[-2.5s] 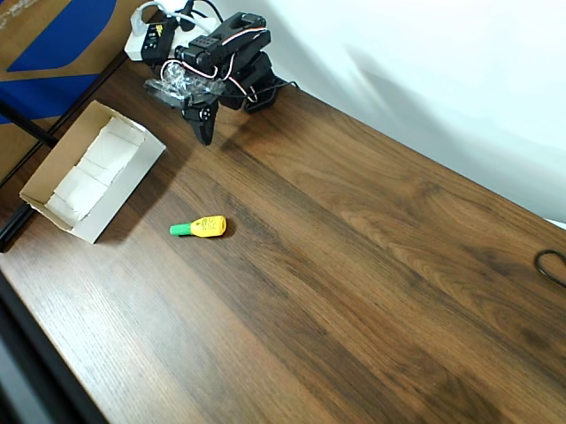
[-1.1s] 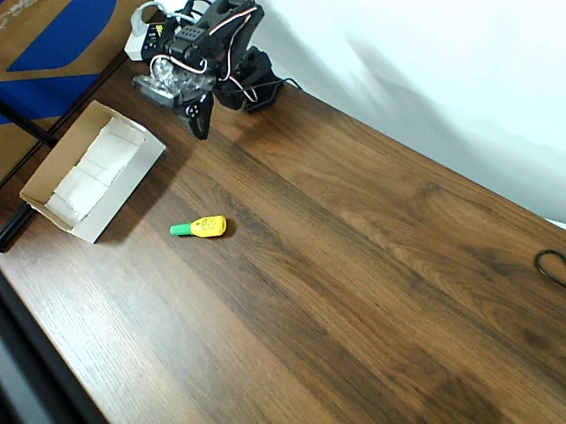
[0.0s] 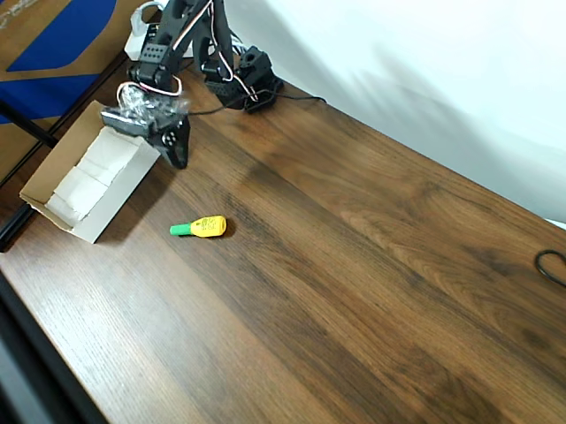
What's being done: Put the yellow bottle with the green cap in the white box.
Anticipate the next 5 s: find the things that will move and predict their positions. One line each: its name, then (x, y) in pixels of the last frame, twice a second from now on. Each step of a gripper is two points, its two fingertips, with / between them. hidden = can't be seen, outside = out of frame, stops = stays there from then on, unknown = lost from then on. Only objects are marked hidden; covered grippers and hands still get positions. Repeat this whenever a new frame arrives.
yellow bottle with green cap: (202, 227) (202, 227) (202, 227) (202, 227) (202, 226) (203, 223) (204, 220) (208, 216) (216, 202) (215, 196) (185, 179)
gripper: (141, 189)/(141, 189) (166, 221)/(182, 223) (168, 236)/(198, 239) (174, 237)/(206, 238) (159, 240)/(186, 245) (171, 240)/(196, 245) (178, 238)/(203, 243) (183, 240)/(207, 244) (186, 238)/(203, 242) (184, 235)/(193, 237) (145, 211)/(153, 214)

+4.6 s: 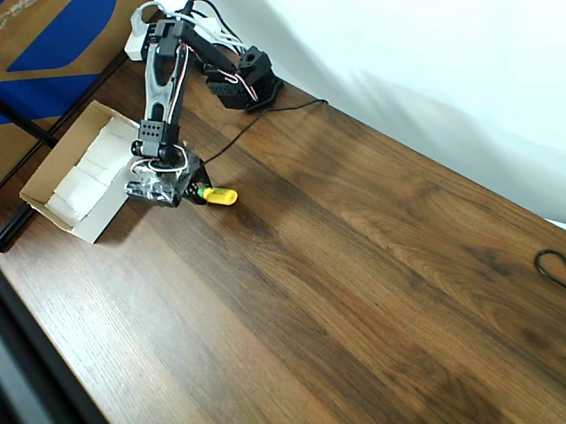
yellow bottle with green cap: (214, 195) (178, 175) (129, 152) (93, 140) (88, 149) (90, 149) (97, 157) stops
gripper: (182, 233)/(190, 234) (134, 203)/(141, 206) (77, 160)/(80, 166) (42, 137)/(42, 144) (42, 146)/(41, 153) (41, 136)/(39, 147) (46, 137)/(46, 137) (75, 145)/(75, 145) (120, 155)/(120, 155) (144, 158)/(145, 159) (163, 151)/(163, 151)

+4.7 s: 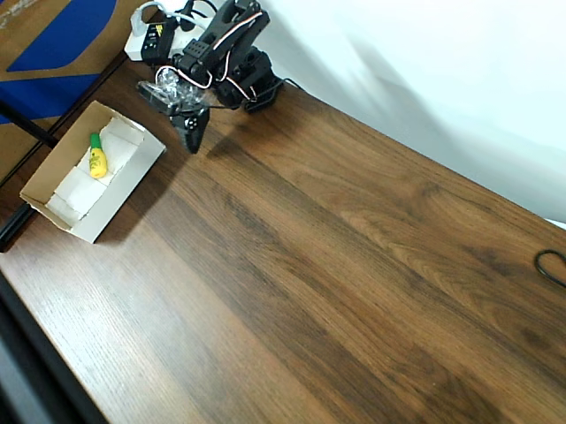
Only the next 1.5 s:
gripper: (151, 157)/(151, 157) (169, 149)/(169, 149) (174, 150)/(174, 150) (175, 150)/(175, 150)

